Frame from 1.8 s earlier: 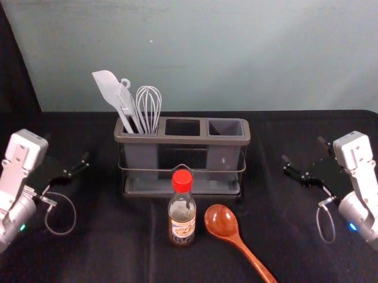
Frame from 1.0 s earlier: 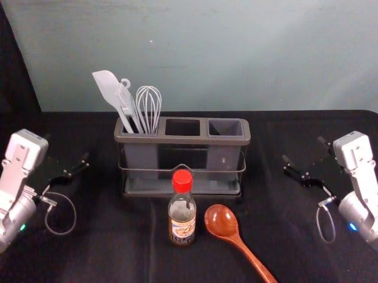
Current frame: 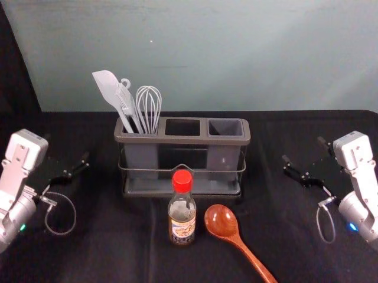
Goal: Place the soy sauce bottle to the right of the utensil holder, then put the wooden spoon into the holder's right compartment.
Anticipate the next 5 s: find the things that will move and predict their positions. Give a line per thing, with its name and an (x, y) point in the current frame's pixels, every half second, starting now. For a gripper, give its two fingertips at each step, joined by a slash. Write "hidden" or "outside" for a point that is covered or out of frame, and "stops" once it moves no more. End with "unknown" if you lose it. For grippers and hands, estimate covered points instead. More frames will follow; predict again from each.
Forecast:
soy sauce bottle with red cap: (183, 210) (183, 210) (183, 210) (183, 210) (183, 210) (183, 210) (183, 210) (183, 210) (184, 209) (186, 207) (189, 203)
robot's right gripper: (287, 158)/(320, 140) (292, 153)/(327, 134) (283, 172)/(316, 146) (232, 220)/(248, 181) (198, 216)/(212, 178) (178, 206)/(192, 171) (168, 200)/(182, 164) (165, 191)/(181, 157) (164, 190)/(180, 156) (166, 184)/(177, 161) (169, 179)/(175, 166)

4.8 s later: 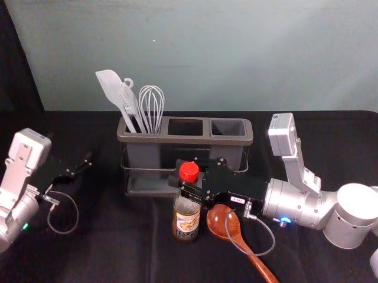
soy sauce bottle with red cap: (187, 203) (193, 203) (220, 200) (279, 192) (276, 178) (274, 164) (272, 153) (269, 153) stops
robot's right gripper: (169, 179)/(175, 165) (167, 179)/(174, 165) (196, 183)/(204, 168) (264, 167)/(274, 153) (284, 141)/(295, 130) (273, 128)/(284, 119) (264, 126)/(274, 117) (261, 126)/(271, 117) (260, 126)/(270, 118) stops

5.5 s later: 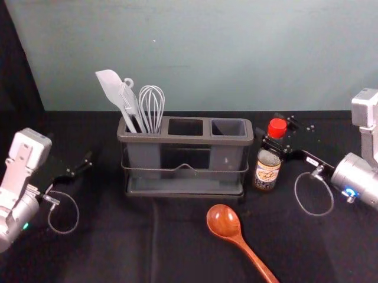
robot's right gripper: (256, 131)/(273, 117) (253, 135)/(278, 114) (255, 132)/(280, 111) (262, 122)/(289, 99) (271, 114)/(299, 89) (274, 130)/(301, 100) (247, 187)/(271, 154) (222, 205)/(244, 176) (206, 222)/(226, 192) (206, 233)/(229, 206) (210, 237)/(235, 211)

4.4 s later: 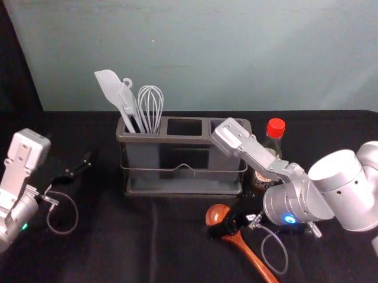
wooden spoon: (238, 240) (238, 240) (238, 240) (238, 240) (238, 240) (238, 240) (238, 237) (239, 230) (240, 223) (243, 195) (246, 158)
robot's right gripper: (206, 231)/(229, 204) (210, 237)/(234, 211) (211, 235)/(236, 210) (210, 233)/(235, 209) (207, 233)/(231, 209) (206, 234)/(230, 208) (206, 234)/(230, 209) (207, 232)/(227, 211) (207, 217)/(228, 195) (209, 178)/(232, 154) (217, 141)/(242, 111)

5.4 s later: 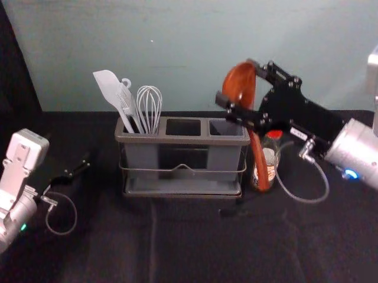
wooden spoon: (247, 117) (229, 77) (220, 64) (217, 70) (215, 76) (219, 91) (229, 97) (235, 103) (235, 110) (230, 120) (225, 127)
robot's right gripper: (219, 95)/(247, 64) (200, 56)/(227, 26) (191, 41)/(217, 15) (189, 46)/(213, 22) (186, 54)/(210, 30) (195, 70)/(218, 46) (210, 77)/(233, 52) (220, 85)/(244, 58) (219, 91)/(243, 65) (213, 104)/(235, 79) (210, 109)/(231, 85)

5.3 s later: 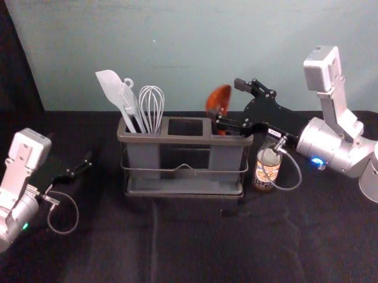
robot's right gripper: (209, 111)/(234, 83) (212, 111)/(239, 82) (240, 109)/(275, 82) (259, 140)/(296, 117) (262, 171)/(299, 155) (261, 185)/(296, 173) stops

